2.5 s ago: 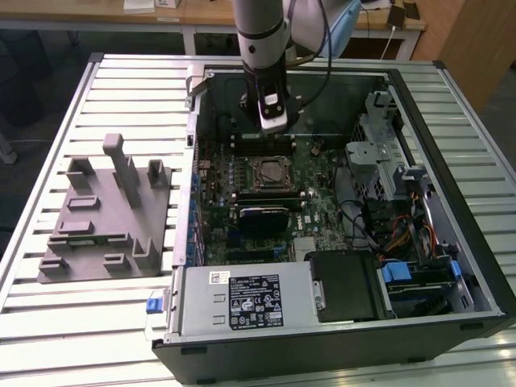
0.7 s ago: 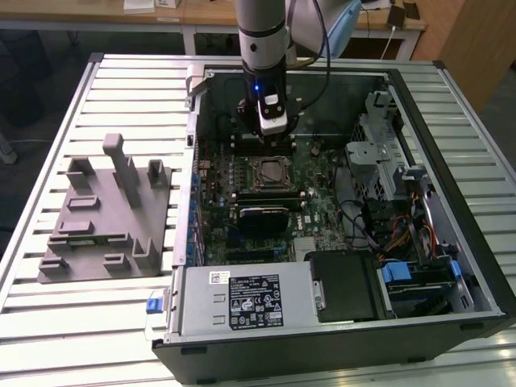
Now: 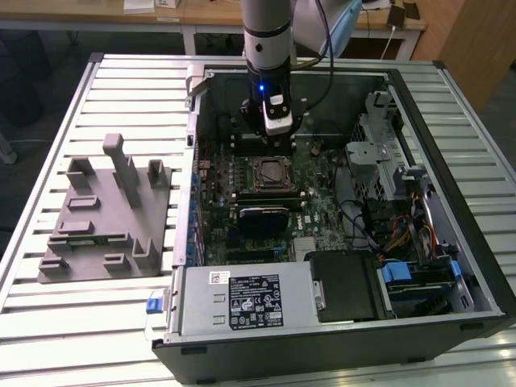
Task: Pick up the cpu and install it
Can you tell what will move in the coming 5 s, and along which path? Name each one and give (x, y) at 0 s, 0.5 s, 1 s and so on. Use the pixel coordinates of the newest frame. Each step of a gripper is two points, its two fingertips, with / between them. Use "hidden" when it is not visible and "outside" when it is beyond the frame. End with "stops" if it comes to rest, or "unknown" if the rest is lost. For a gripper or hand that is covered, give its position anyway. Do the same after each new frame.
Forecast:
black robot gripper: (268, 148)/(272, 148) (269, 150)/(274, 150) (270, 152)/(274, 152) (271, 154)/(275, 154) (271, 157)/(275, 157) (271, 160)/(275, 160) (271, 161)/(275, 161) (272, 162)/(276, 162) (272, 163)/(276, 163) stops

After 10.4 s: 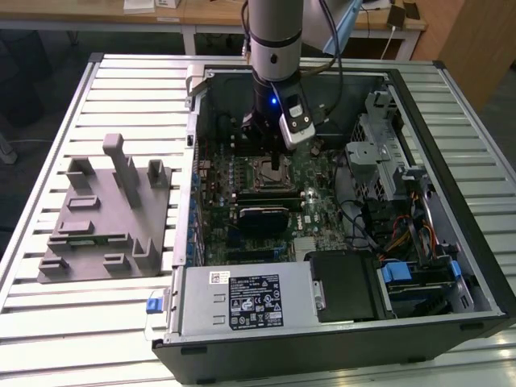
black robot gripper: (273, 169)/(277, 169) (273, 172)/(277, 172) (273, 175)/(277, 175) (272, 177)/(276, 177) (272, 179)/(276, 179) (271, 180)/(275, 180) (271, 182)/(275, 182) (270, 183)/(274, 183) (269, 185)/(273, 185) (268, 186)/(272, 186) (266, 187)/(270, 187)

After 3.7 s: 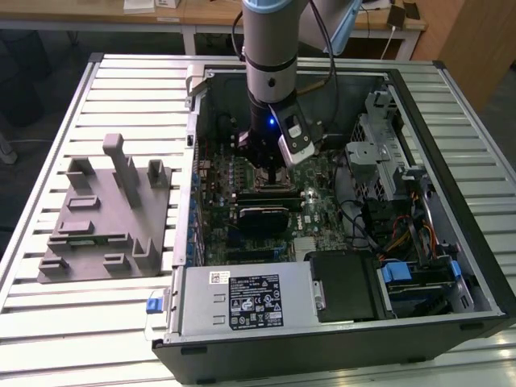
black robot gripper: (270, 184)/(274, 184) (268, 185)/(272, 185) (267, 187)/(271, 187) (265, 188)/(269, 188) (264, 188)/(268, 188) (262, 189)/(266, 189) (261, 189)/(265, 189) stops

